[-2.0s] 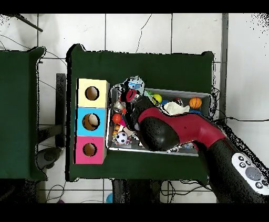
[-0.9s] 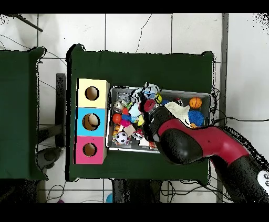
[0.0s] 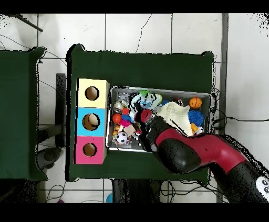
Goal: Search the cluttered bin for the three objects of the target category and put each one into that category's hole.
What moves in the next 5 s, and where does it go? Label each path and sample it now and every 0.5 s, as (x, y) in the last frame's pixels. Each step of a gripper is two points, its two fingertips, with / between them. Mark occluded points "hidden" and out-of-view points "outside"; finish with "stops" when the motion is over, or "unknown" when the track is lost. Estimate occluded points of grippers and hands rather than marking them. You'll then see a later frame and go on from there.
small blue toy in plastic wrap: (148, 100) (137, 107) (124, 110) (114, 111) (111, 109) (108, 108) (102, 110) (98, 110) (95, 109) (93, 105) (96, 103)
light blue cloth: (144, 105) (144, 106) (137, 106) (134, 109) (132, 109) (130, 109) (127, 109) (123, 109) (120, 110) stops
gripper: (140, 104)/(143, 107) (132, 110)/(136, 112) (118, 113)/(121, 115) (109, 115)/(113, 117) (106, 112)/(109, 114) (104, 112)/(107, 114) (99, 114)/(102, 115) (93, 115)/(96, 117) (90, 114)/(94, 115) (87, 110)/(91, 112) (90, 107)/(93, 109)

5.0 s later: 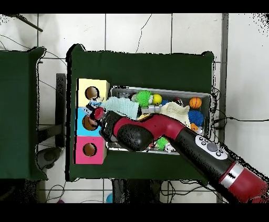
small blue toy in plastic wrap: (96, 103) (102, 106) (100, 108) (92, 111) (88, 114) (91, 115) (90, 116) (84, 121) (81, 126) (82, 129) (88, 126)
light blue cloth: (120, 109) (121, 109) (121, 109) (118, 110) (114, 111) (116, 111) (115, 112) (111, 114) (108, 117) (108, 118) (110, 117)
gripper: (92, 108)/(95, 109) (99, 111)/(103, 112) (97, 111)/(101, 112) (85, 117)/(89, 118) (82, 122)/(86, 123) (86, 122)/(90, 123) (84, 123)/(88, 124) (77, 128)/(81, 129) (75, 134)/(80, 135) (78, 134)/(82, 135) (84, 132)/(88, 133)

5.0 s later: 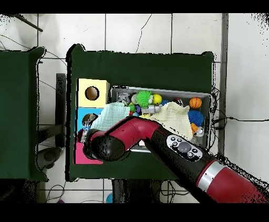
small blue toy in plastic wrap: (88, 126) (91, 121) (91, 121) (91, 120) (92, 120) hidden (92, 120) stops
gripper: (83, 133)/(88, 133) (86, 129)/(92, 130) (84, 126)/(92, 128) (84, 122)/(93, 124) (87, 118)/(96, 120) (95, 110)/(104, 113) (104, 100)/(112, 104) (111, 97)/(119, 100) (116, 98)/(124, 102) (121, 103)/(128, 107) (121, 108)/(128, 112)

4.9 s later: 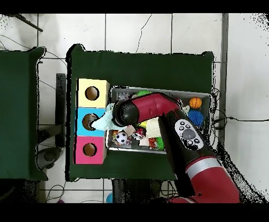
light blue cloth: (111, 118) (115, 119) (120, 121) (122, 120) (127, 114) (134, 110) (138, 109) (136, 110) (133, 111) (131, 114) (133, 116)
cream cloth: (170, 121) (170, 121) (170, 121) (170, 121) (170, 121) (172, 123) (174, 125) (175, 125) stops
gripper: (121, 107)/(129, 111) (120, 110)/(127, 113) (123, 111)/(126, 113) (128, 111)/(128, 111) (137, 108)/(137, 108) (152, 107)/(152, 107) (157, 107)/(159, 108) (154, 104)/(160, 107) (147, 104)/(154, 107) (144, 109)/(151, 111) (150, 121)/(157, 124)

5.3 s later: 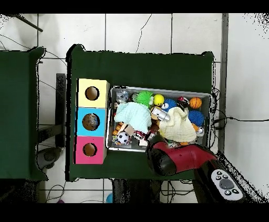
yellow plush toy: hidden (148, 125) (148, 125) (148, 125) hidden hidden hidden (151, 134) (152, 132) stops
gripper: (151, 128)/(158, 132) (149, 128)/(156, 132) (148, 128)/(154, 131) (148, 128)/(155, 131) (150, 129)/(157, 132) (149, 129)/(156, 132) (151, 125)/(158, 129) (155, 122)/(163, 126) (158, 120)/(165, 123) (166, 123)/(174, 126) (174, 129)/(182, 131)

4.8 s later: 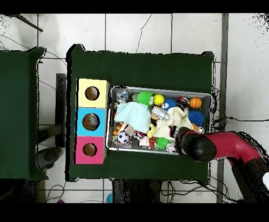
light blue cloth: (134, 116) (134, 116) (134, 116) (134, 116) (133, 114) (130, 110) (128, 105) (128, 104) (129, 107) stops
cream cloth: (175, 124) (175, 124) (173, 123) (173, 122) (169, 120) (155, 122) (137, 122) (134, 123) (141, 127) (142, 128) (146, 128)
silver toy: (160, 113) (160, 113) (160, 113) (160, 113) (157, 111) (153, 109) (145, 111) (144, 112) (145, 113) (146, 113) (149, 113)
small soccer ball: (123, 138) (123, 138) (123, 138) (123, 138) (123, 138) (121, 139) (115, 140) stops
yellow plush toy: (152, 131) (152, 131) (152, 131) (152, 131) (149, 130) (138, 123) (121, 117) (118, 115) (121, 120) (121, 121) (122, 124)
gripper: (173, 127)/(180, 130) (172, 132)/(180, 134) (169, 134)/(176, 135) (172, 132)/(172, 132) (166, 129)/(166, 129) (148, 126)/(148, 126) (129, 125)/(129, 125) (128, 127)/(128, 127) (130, 128)/(138, 129) (131, 131)/(138, 131) (139, 133)/(146, 134)

